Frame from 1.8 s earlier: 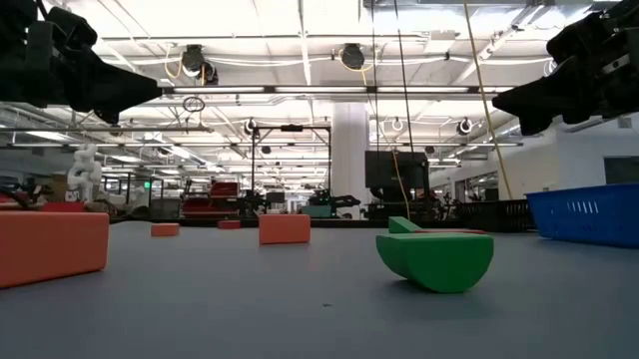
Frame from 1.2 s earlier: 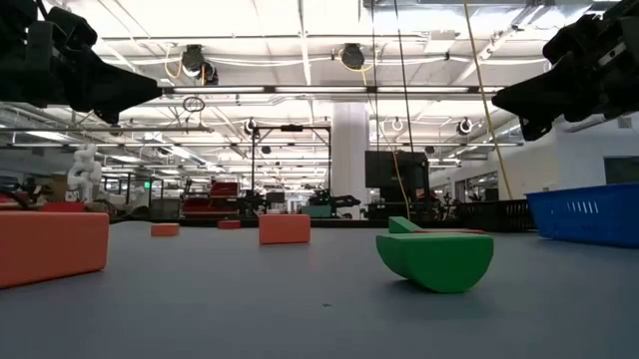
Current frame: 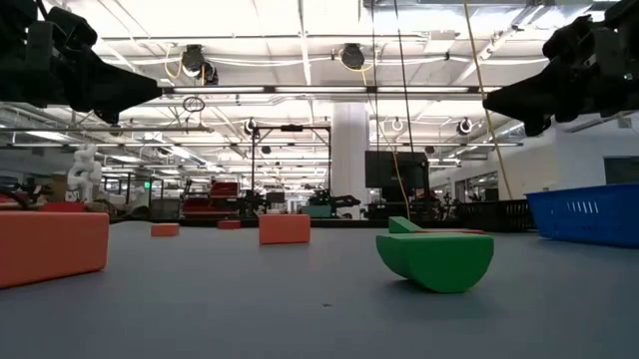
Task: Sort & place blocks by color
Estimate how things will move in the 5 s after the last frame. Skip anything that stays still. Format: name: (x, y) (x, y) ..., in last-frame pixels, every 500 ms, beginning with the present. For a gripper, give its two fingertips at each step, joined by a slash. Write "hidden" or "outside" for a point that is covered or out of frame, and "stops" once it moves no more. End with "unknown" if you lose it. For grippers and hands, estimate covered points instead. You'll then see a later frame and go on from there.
robot's left gripper: (162, 92)/(157, 85) (162, 91)/(157, 85) (162, 91)/(157, 85) (162, 91)/(157, 84) (162, 90)/(158, 84) (162, 90)/(158, 86) (162, 78)/(156, 69) (172, 64)/(172, 53) (224, 86)/(240, 76) (245, 102)/(258, 94) (247, 98)/(260, 89)
robot's right gripper: (491, 108)/(487, 113) (488, 68)/(481, 82) (459, 42)/(457, 52) (411, 64)/(412, 73) (399, 83)/(400, 90) (397, 78)/(399, 85) (397, 77)/(398, 84) (390, 119)/(394, 121) (387, 190)/(396, 187) (393, 210)/(405, 206) (399, 225)/(410, 221)

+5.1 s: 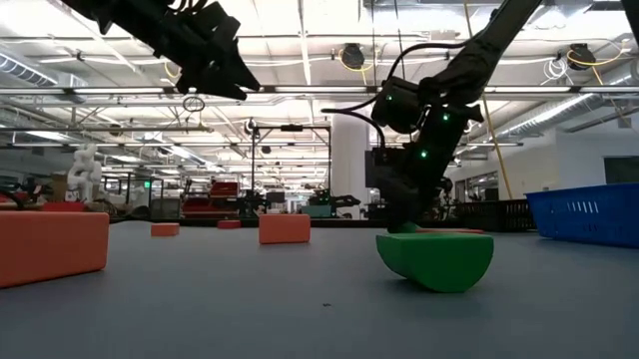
green triangular block: (405, 228) (420, 221) (435, 177) (458, 148) (462, 143) (487, 153) (500, 169) hidden hidden hidden hidden
robot's left gripper: (248, 97)/(260, 88) (248, 97)/(261, 87) (251, 90)/(264, 79) (256, 80)/(267, 68) (256, 79)/(268, 67) (257, 76)/(269, 62) (260, 69)/(272, 52) (260, 69)/(272, 53) (258, 74)/(269, 60) (251, 88)/(264, 75) (247, 96)/(260, 85)
robot's right gripper: (402, 227)/(411, 222) (405, 217)/(409, 213) (420, 166)/(424, 161) (445, 130)/(453, 128) (446, 133)/(452, 132) (470, 148)/(476, 146) (487, 165)/(494, 161) (491, 171)/(498, 167) (482, 177)/(499, 168) (441, 152)/(458, 156) (460, 142)/(440, 157)

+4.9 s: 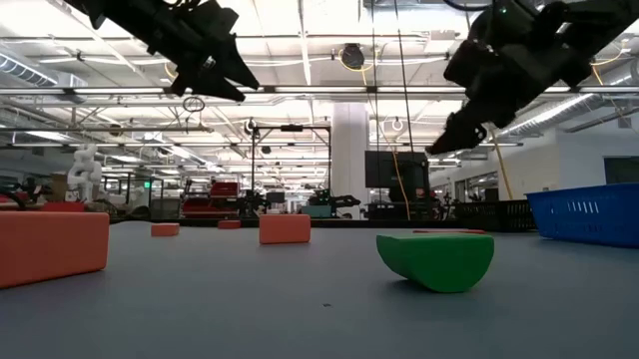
flat red block: (449, 237) (449, 237) (449, 237) (453, 226) (473, 182) hidden hidden hidden hidden hidden hidden
robot's left gripper: (246, 98)/(259, 86) (247, 95)/(261, 83) (247, 95)/(261, 83) (247, 96)/(260, 84) (245, 99)/(258, 88) (245, 99)/(258, 88) (245, 99)/(258, 88) (246, 97)/(259, 85) (247, 96)/(259, 84) (252, 87)/(264, 76) (249, 83)/(259, 72)
robot's right gripper: (448, 128)/(434, 147) (475, 192)/(445, 195) (469, 238)/(443, 232) (461, 235)/(448, 231) (491, 159)/(486, 160) (556, 165)/(555, 169) (591, 173)/(588, 178) (588, 171)/(588, 180) (501, 97)/(492, 120) (434, 127)/(424, 136) (351, 152)/(343, 149)

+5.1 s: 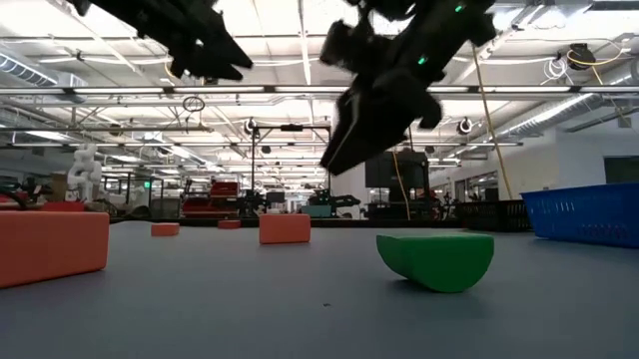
orange rectangular block: (285, 229) (285, 229) (285, 229) (285, 229) (274, 229) (258, 228) (258, 228) (258, 228) (258, 228) (257, 228) (280, 189)
robot's left gripper: (242, 75)/(252, 63) (223, 44)/(229, 27) (224, 44)/(229, 27) (224, 44)/(229, 27) (224, 44)/(229, 27) (222, 47)/(228, 31) (222, 48)/(228, 31) (222, 47)/(228, 30) (222, 48)/(227, 31) stops
robot's right gripper: (338, 170)/(331, 164) (299, 197)/(298, 191) (294, 216)/(294, 210) (295, 223)/(295, 216) (292, 218)/(292, 215) (292, 215)/(292, 215) (279, 173)/(280, 171) (264, 187)/(265, 180) (259, 224)/(264, 215) (259, 220)/(260, 217) (283, 179)/(282, 177)

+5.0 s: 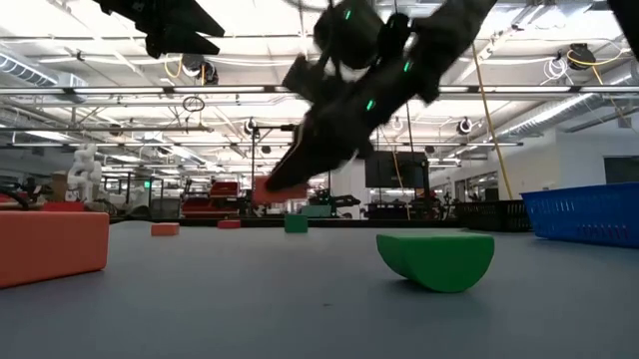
orange rectangular block: (280, 189) (489, 85) hidden hidden hidden hidden hidden hidden hidden hidden hidden
robot's left gripper: (220, 52)/(226, 35) (220, 52)/(226, 35) (223, 45)/(229, 27) (232, 9)/outside outside stops
robot's right gripper: (283, 179)/(282, 177) (479, 83)/(467, 96) outside outside outside outside outside outside outside outside outside

